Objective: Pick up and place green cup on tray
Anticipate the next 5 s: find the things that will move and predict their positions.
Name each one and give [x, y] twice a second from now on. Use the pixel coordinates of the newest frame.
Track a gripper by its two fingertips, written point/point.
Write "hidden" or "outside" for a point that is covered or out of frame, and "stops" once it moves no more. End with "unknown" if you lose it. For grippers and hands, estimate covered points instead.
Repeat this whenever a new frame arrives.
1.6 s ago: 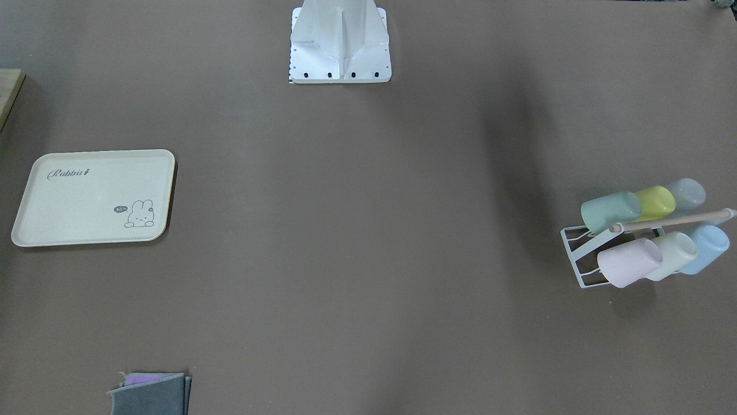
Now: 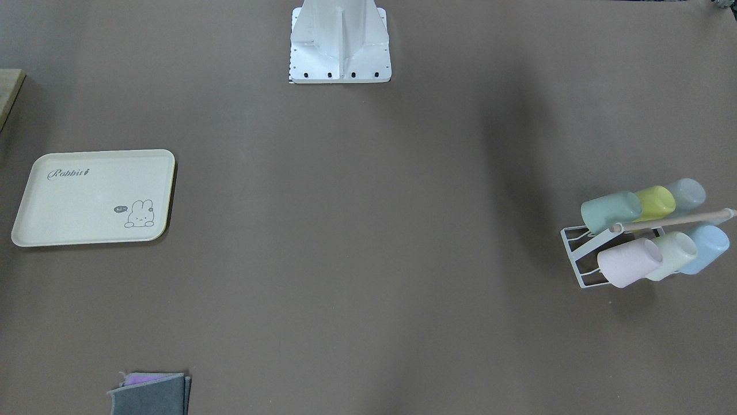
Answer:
robot's left gripper: outside outside outside/[710, 129] outside/[683, 120] [693, 148]/[642, 131] [661, 157]/[623, 138] [650, 183]/[628, 159] [622, 201]/[613, 176] [607, 206]/[603, 180] [602, 212]/[600, 185] [597, 220]/[595, 194]
robot's right gripper: outside outside outside outside outside [12, 216]/outside [30, 213]/outside [42, 199]/[3, 203] [47, 198]/[11, 201] [46, 199]/[22, 201] [44, 198]/[23, 200]

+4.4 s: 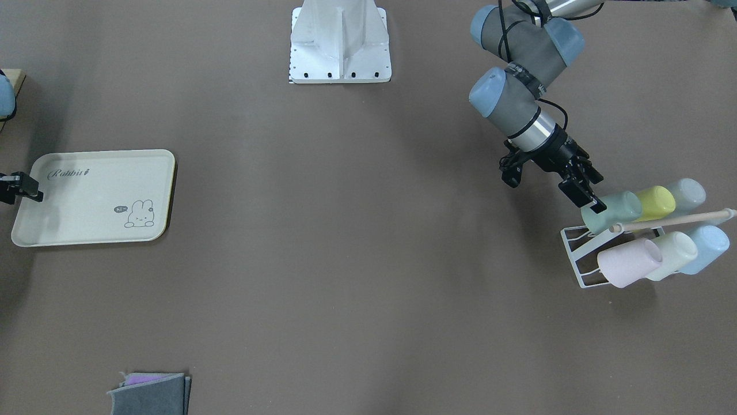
green cup: [611, 211] [611, 211] [611, 211] [612, 211] [612, 211] [613, 211] [615, 210] [622, 209] [633, 203] [652, 189] [635, 186]
white rabbit tray: [94, 197] [95, 197] [95, 197] [122, 201] [157, 206] [226, 203] [327, 191] [345, 189] [356, 190] [355, 195] [355, 197]
robot's left gripper: [602, 210]/[600, 183] [598, 219]/[596, 192] [595, 223]/[594, 196] [592, 231]/[592, 203] [594, 233]/[595, 206] [600, 235]/[601, 209] [602, 235]/[602, 214] [603, 234]/[603, 216] [621, 232]/[619, 214] [640, 215]/[636, 197] [648, 200]/[643, 182]
robot's right gripper: [46, 199]/[21, 201] [45, 198]/[22, 200] [41, 198]/[28, 199] [38, 198]/[36, 198] [64, 202]/[62, 203] [164, 213]/[162, 213] [259, 198]/[258, 198] [287, 191]/[285, 191] [290, 193]/[288, 194] [289, 194]/[287, 194] [294, 192]/[272, 194]

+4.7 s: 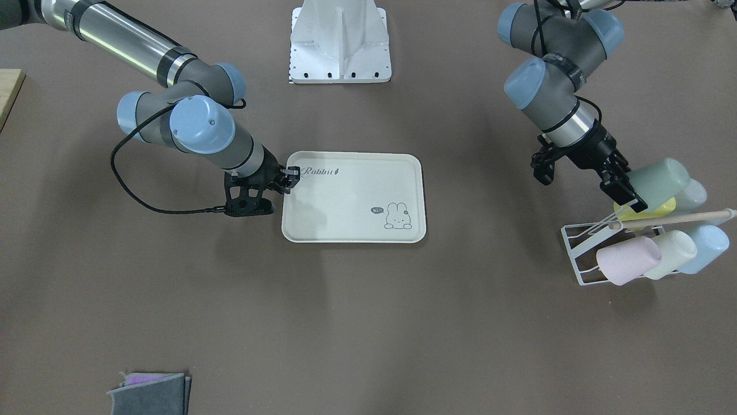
green cup: [658, 184] [624, 186] [591, 188] [558, 190] [498, 188] [438, 176] [381, 160] [366, 161] [351, 162] [349, 170] [351, 178]
robot's left gripper: [643, 209]/[640, 191] [639, 199]/[634, 182] [583, 203]/[577, 188] [535, 207]/[531, 195] [472, 202]/[469, 190] [420, 189]/[414, 175] [362, 168]/[357, 149] [328, 165]/[321, 142] [336, 171]/[329, 146] [347, 187]/[337, 162] [344, 190]/[334, 166]
robot's right gripper: [289, 194]/[286, 194] [279, 195]/[249, 198] [119, 220]/[76, 223] outside outside outside stops

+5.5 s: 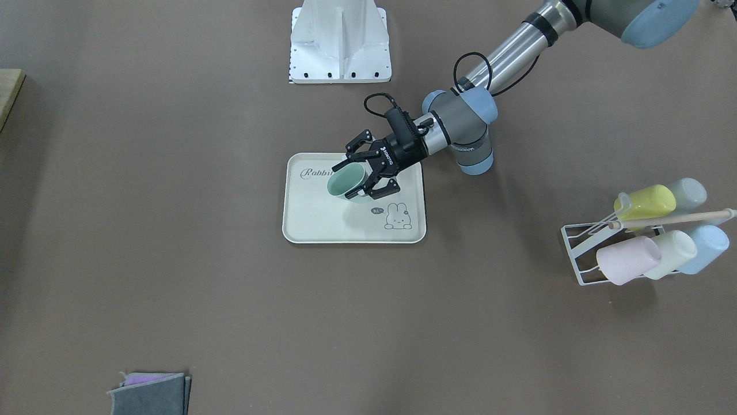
green cup: [350, 182] [356, 183] [360, 183] stops
robot's left gripper: [344, 195]/[333, 172] [345, 198]/[334, 175] [353, 203]/[336, 168] [349, 199]/[332, 164] [336, 198]/[316, 162] [356, 210]/[331, 177] [426, 231]/[394, 205] [519, 260]/[478, 237] [643, 268]/[584, 238] outside/[702, 220] outside

